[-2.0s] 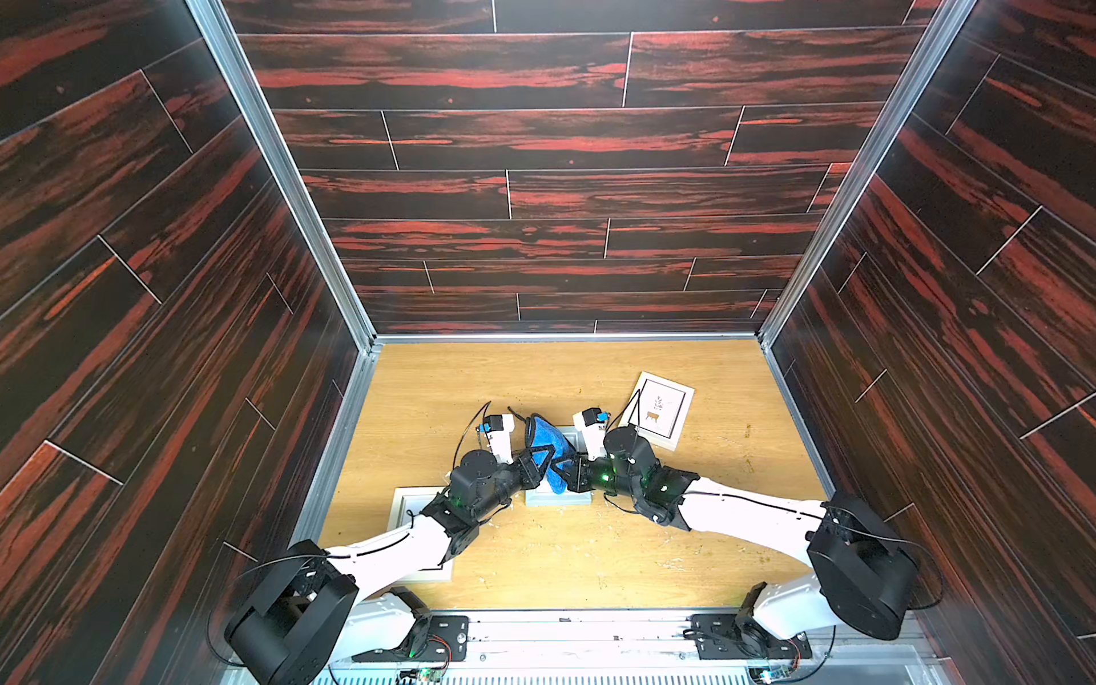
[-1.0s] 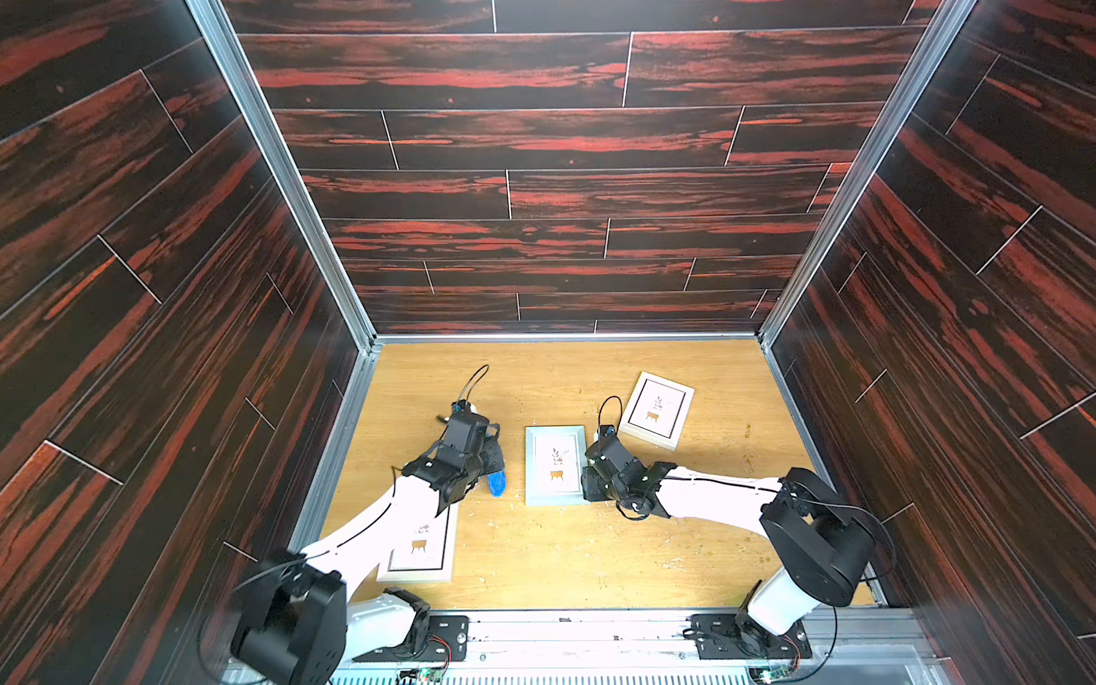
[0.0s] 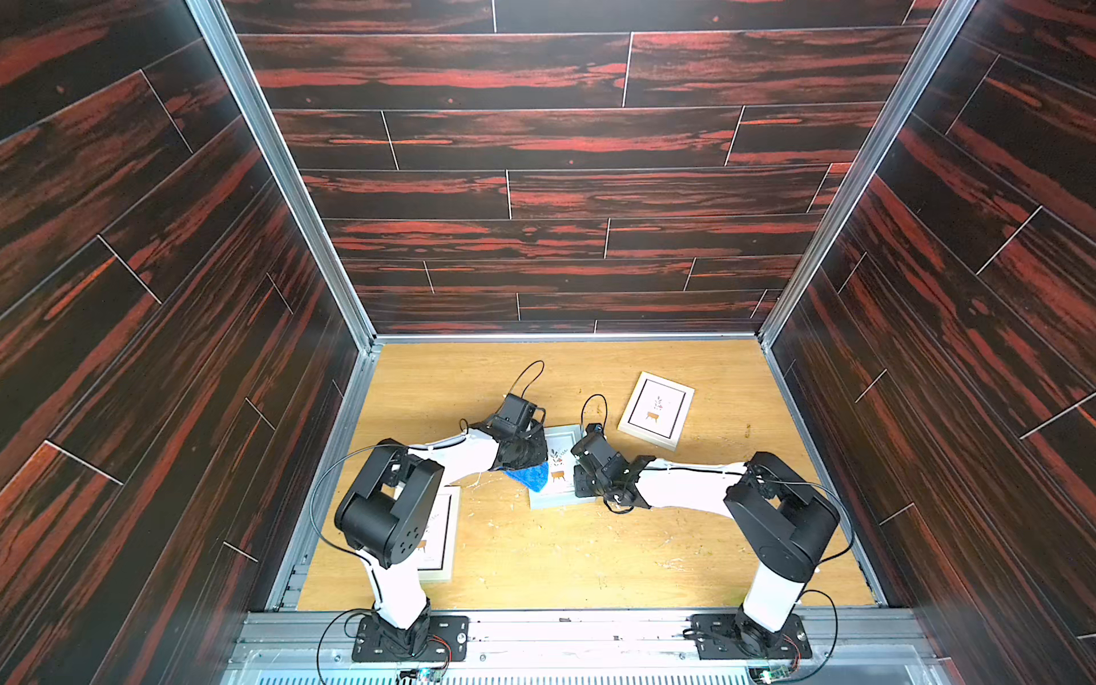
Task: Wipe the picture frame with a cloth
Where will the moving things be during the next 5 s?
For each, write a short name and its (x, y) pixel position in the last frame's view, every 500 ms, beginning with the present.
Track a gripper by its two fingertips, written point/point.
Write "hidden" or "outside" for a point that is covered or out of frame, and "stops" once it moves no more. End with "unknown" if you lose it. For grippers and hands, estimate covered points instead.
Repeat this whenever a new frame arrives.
blue cloth: (528, 464) (522, 457) (525, 456) (524, 449) (524, 450) (523, 449) (523, 449) (526, 467) (524, 486) (523, 455) (529, 466)

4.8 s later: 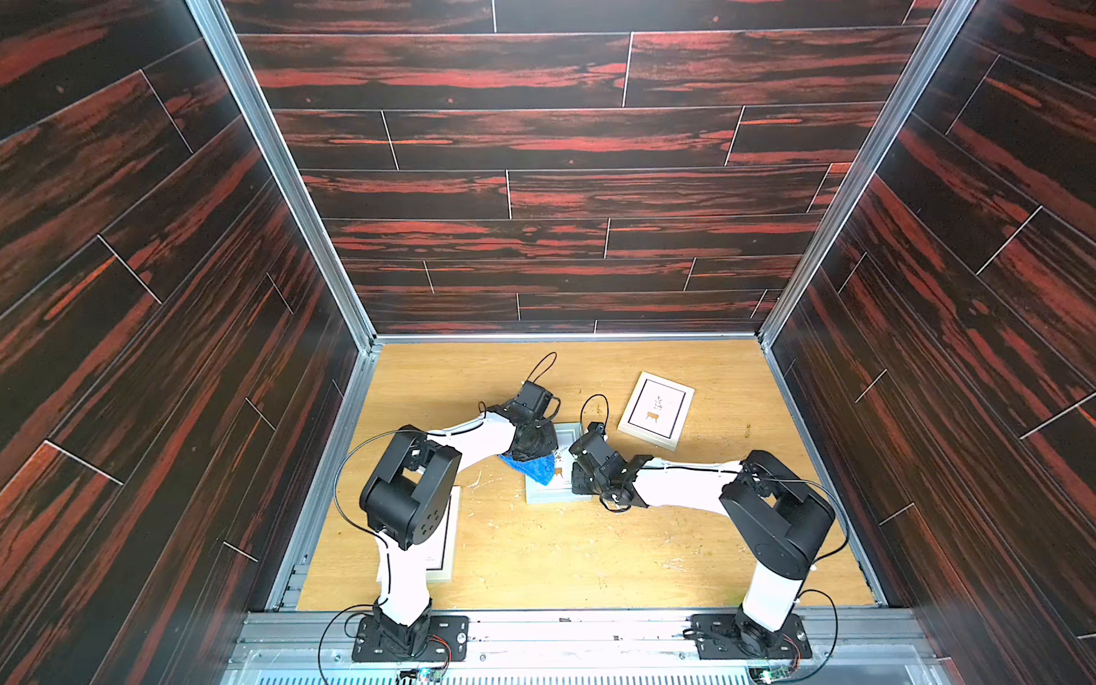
blue cloth: (533, 456) (524, 484) (528, 476) (538, 443) (536, 447) (539, 447) (551, 447) (551, 449) (542, 462) (534, 480) (531, 484)
robot's left gripper: (545, 449)/(548, 448) (539, 475)/(542, 475) (541, 469)/(544, 469) (549, 432)/(551, 431) (547, 442)/(549, 441) (570, 440)/(572, 440) (569, 437)/(571, 436) (555, 437)/(557, 436) (540, 472)/(543, 471) (542, 470)/(545, 469) (565, 475)/(568, 473)

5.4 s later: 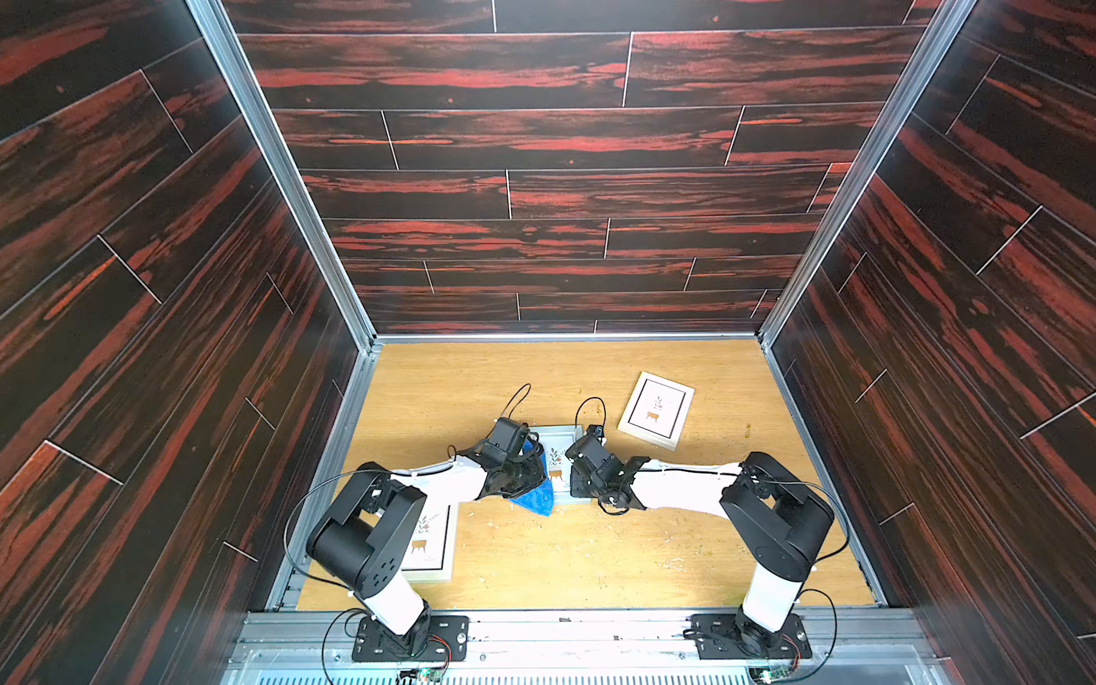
blue cloth: (531, 481) (524, 450) (534, 448) (545, 446) (555, 444) (534, 451) (536, 466) (548, 483) (538, 481) (541, 460) (536, 453)
robot's left gripper: (541, 479)/(543, 477) (537, 442)/(540, 440) (554, 441)/(557, 440) (567, 437)/(570, 436) (569, 435)/(572, 434) (540, 453)/(543, 452) (543, 460)/(546, 459) (562, 475)/(564, 474) (550, 474)/(553, 473) (538, 460)/(541, 459) (559, 441)/(562, 439)

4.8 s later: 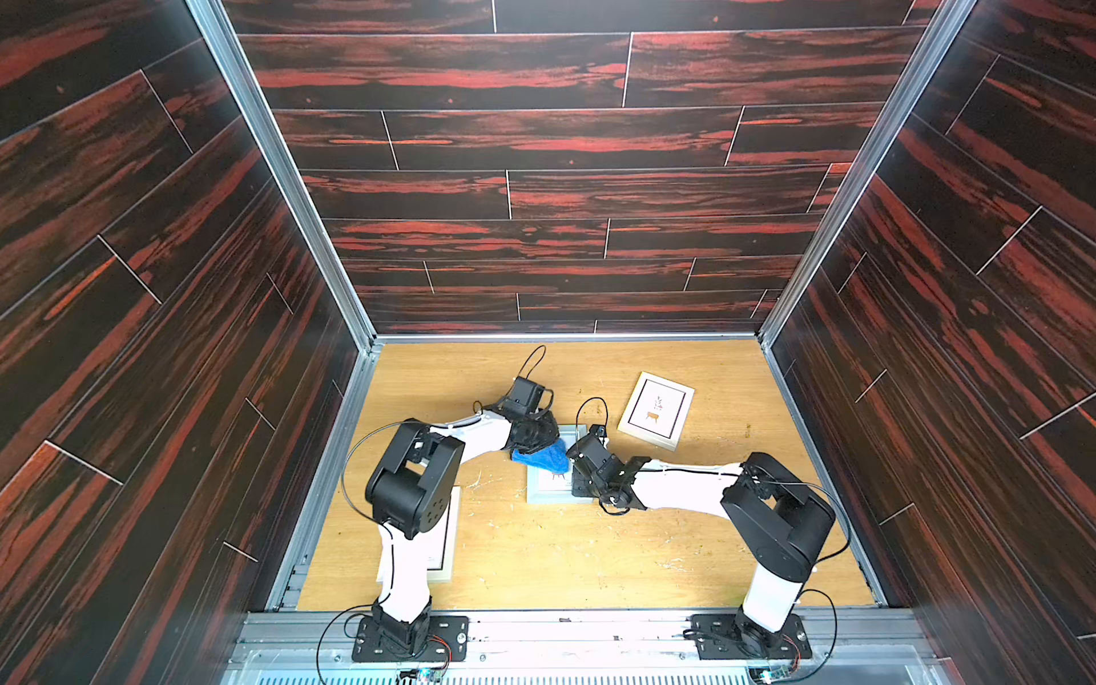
blue cloth: (543, 447) (527, 463) (530, 457) (527, 453) (533, 446) (550, 437) (563, 447) (560, 450) (569, 447) (577, 444) (586, 440)
light blue picture frame: (558, 464) (562, 457) (565, 429) (570, 402) (573, 390) stops
robot's left gripper: (555, 438)/(558, 437) (535, 461)/(537, 460) (532, 442)/(535, 441) (527, 446)/(529, 446) (533, 441)/(535, 441) (551, 429)/(553, 429) (568, 440)/(570, 441) (570, 445)/(571, 446) (540, 438)/(554, 439) (452, 482)/(479, 472) (444, 505)/(471, 494)
robot's right gripper: (579, 478)/(589, 479) (580, 477)/(590, 477) (582, 436)/(591, 437) (590, 403)/(599, 405) (589, 388)/(613, 391) (587, 446)/(603, 436) (570, 471)/(578, 450) (560, 465)/(565, 455) (570, 451)/(572, 450) (586, 450)/(588, 449) (587, 450)/(590, 449)

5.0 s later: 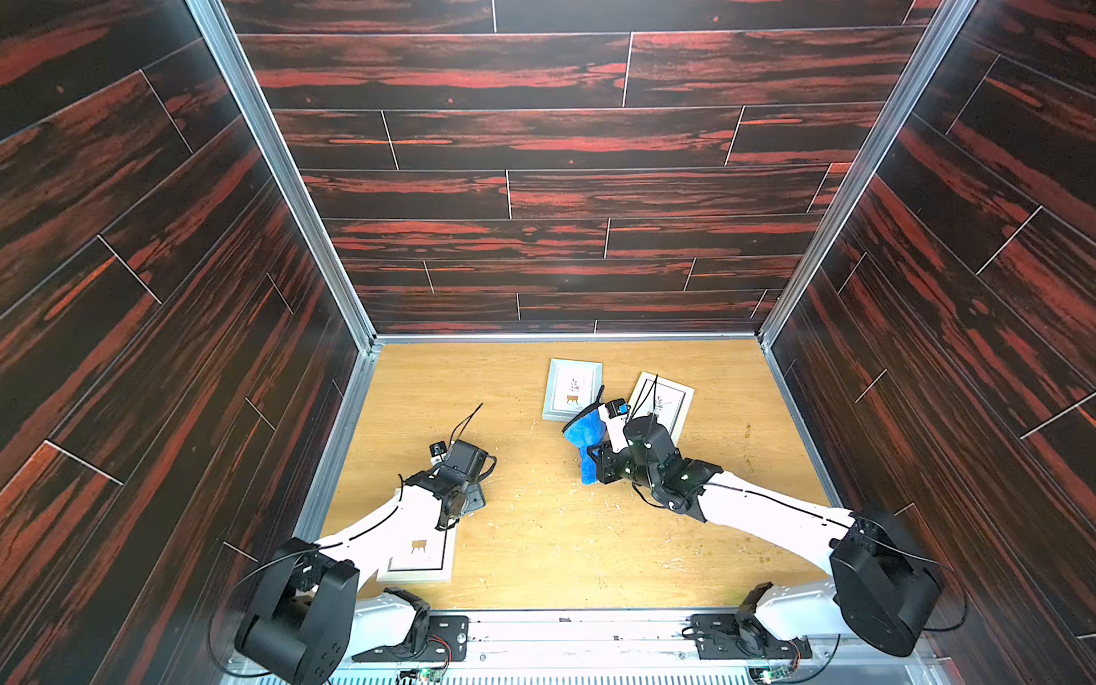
blue cloth: (586, 440) (587, 442) (587, 444) (584, 451) (565, 467) (538, 479) (555, 490) (553, 456) (562, 468) (564, 492) (569, 460)
white picture frame: (420, 533) (443, 525) (481, 512) (509, 503) (510, 503) (512, 502) (539, 490) (548, 485) stops
robot's left gripper: (444, 505)/(471, 494) (456, 505)/(476, 496) (501, 484)/(519, 476) (520, 474)/(545, 466) (460, 500)/(485, 492) (482, 504)/(495, 500) (509, 493)/(520, 490) (517, 488)/(527, 486) stops
robot's right gripper: (587, 450)/(590, 449) (589, 452)/(592, 451) (591, 453)/(593, 453) (590, 455)/(593, 454) (560, 479)/(563, 478) (540, 486)/(543, 484) (556, 493)/(559, 492) (556, 460)/(558, 459) (562, 473)/(565, 473) (567, 500)/(570, 499) (571, 475)/(574, 475)

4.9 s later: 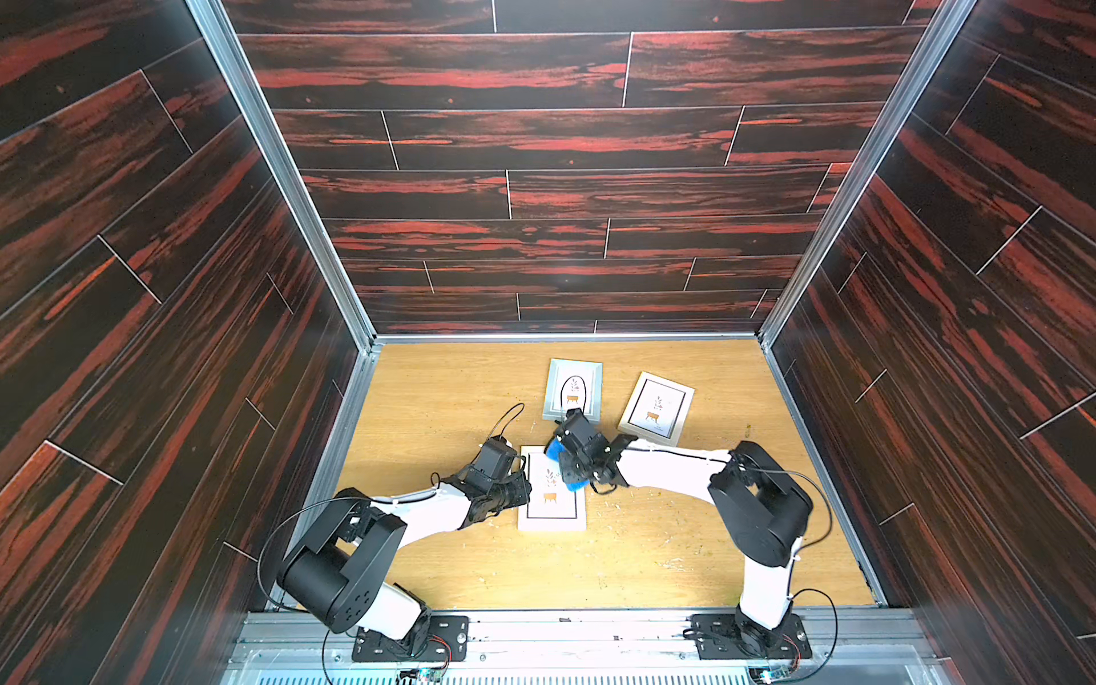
blue cloth: (570, 461) (562, 456) (546, 454) (540, 454) (553, 454) (559, 454) (556, 454) (542, 455) (561, 463) (566, 475) (567, 481)
robot's right gripper: (570, 465)/(573, 464) (562, 458)/(565, 458) (562, 453)/(565, 452) (550, 455)/(553, 455) (547, 457)/(550, 456) (544, 460)/(547, 459) (546, 461)/(549, 460) (553, 457)/(556, 457) (563, 465)/(566, 465) (562, 475)/(565, 474) (572, 503)/(575, 502)

